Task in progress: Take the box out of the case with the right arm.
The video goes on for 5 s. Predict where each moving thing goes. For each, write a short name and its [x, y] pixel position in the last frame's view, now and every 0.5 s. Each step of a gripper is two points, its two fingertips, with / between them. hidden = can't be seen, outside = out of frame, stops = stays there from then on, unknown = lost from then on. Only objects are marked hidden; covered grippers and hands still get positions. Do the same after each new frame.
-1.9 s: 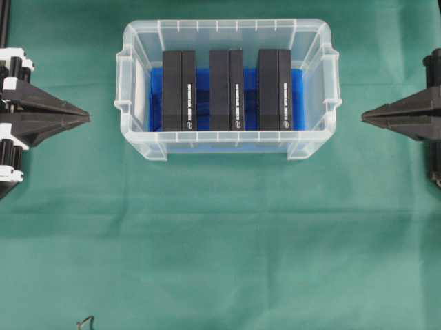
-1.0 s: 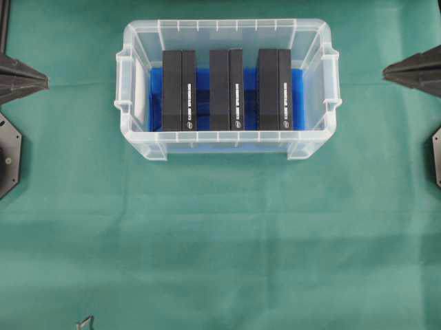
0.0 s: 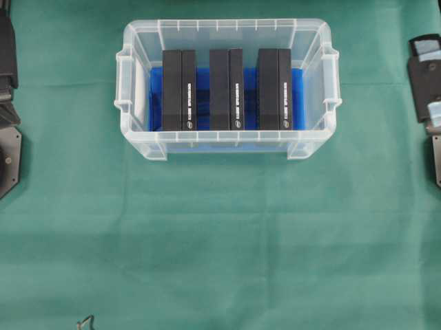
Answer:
robot's left gripper: [13, 118]/[13, 125] [9, 117]/[10, 124] [13, 118]/[13, 124] [13, 117]/[14, 124] [13, 118]/[13, 124] [13, 117]/[14, 124] [13, 118]/[14, 124] [13, 116]/[13, 123] [12, 112]/[13, 118] [21, 111]/[22, 118] [12, 109]/[13, 116]
robot's right gripper: [435, 123]/[434, 119] [432, 119]/[432, 115] [432, 110]/[436, 109] [429, 89]/[433, 88] [428, 47]/[432, 47] [426, 48]/[432, 48] [402, 48]/outside [403, 44]/outside [373, 42]/[428, 41] [283, 41]/[338, 42] [224, 52]/[279, 54]

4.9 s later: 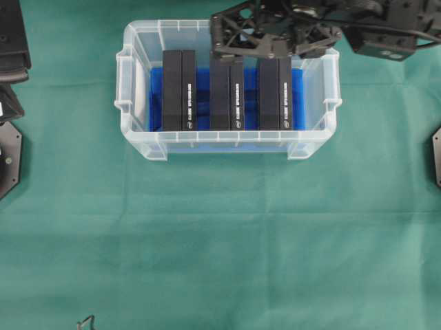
robot's right gripper: [234, 52]/[289, 53] [201, 55]/[255, 56] [199, 58]/[253, 60] [198, 59]/[253, 60] [198, 59]/[253, 60] [197, 61]/[251, 62] [196, 74]/[247, 74] [200, 79]/[248, 80] [203, 92]/[249, 93] [206, 91]/[239, 94] [206, 87]/[241, 89]

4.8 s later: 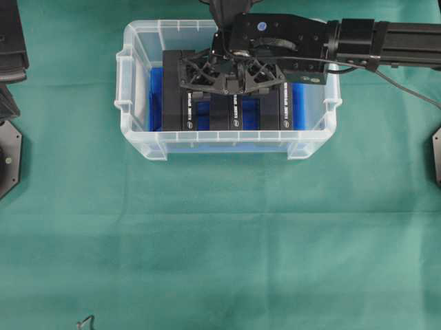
black camera box: [225, 92] [224, 82] [233, 60] [238, 48] [238, 49] [238, 49] [235, 58] [237, 118] [242, 187] [249, 226] [244, 229]
robot's right gripper: [205, 91]/[239, 93] [203, 78]/[240, 80] [212, 39]/[254, 43] [215, 31]/[259, 36] [215, 33]/[259, 37] [215, 33]/[259, 37] [213, 40]/[257, 44] [212, 107]/[258, 111] [218, 188]/[265, 190] [223, 213]/[271, 214] [220, 218]/[265, 218]

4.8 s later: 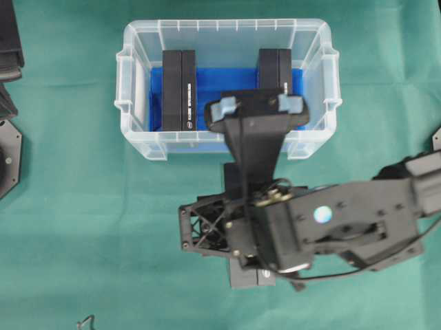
black camera box: [249, 225] [238, 234] [232, 239] [233, 238] [232, 234] stops
robot's right gripper: [223, 214]/[270, 215] [215, 223]/[256, 223] [213, 233]/[248, 236] [214, 233]/[250, 236] [210, 230]/[258, 234] [211, 216]/[264, 221] [214, 197]/[274, 200] [260, 191]/[321, 191] [348, 187]/[408, 189] [398, 178]/outside [397, 122]/outside

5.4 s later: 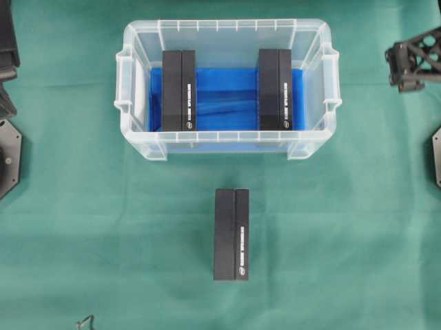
robot's right gripper: [396, 74]/outside [395, 66]/outside [395, 66]/outside [363, 69]/[414, 71] [261, 61]/[312, 60] [179, 63]/[230, 62] [149, 74]/[200, 74] [148, 77]/[198, 77] [148, 78]/[198, 77] [148, 78]/[198, 77] [150, 84]/[199, 82]

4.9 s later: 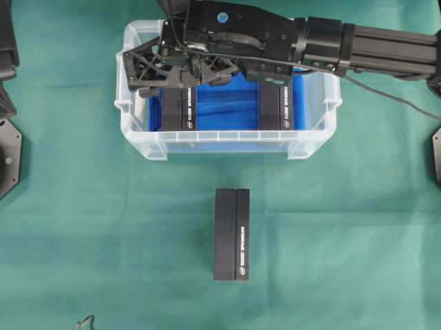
black camera box: [179, 93] [179, 93] [179, 93] [179, 93] [181, 93] [181, 93] [184, 89] [182, 74] [184, 55] stops
robot's right gripper: [149, 82]/[199, 81] [152, 85]/[200, 83] [151, 89]/[199, 87] [153, 90]/[200, 89] [161, 91]/[196, 92] [162, 91]/[197, 92] [166, 87]/[202, 88] [157, 52]/[198, 56] [160, 27]/[204, 33] [159, 32]/[204, 37] [159, 32]/[204, 37]

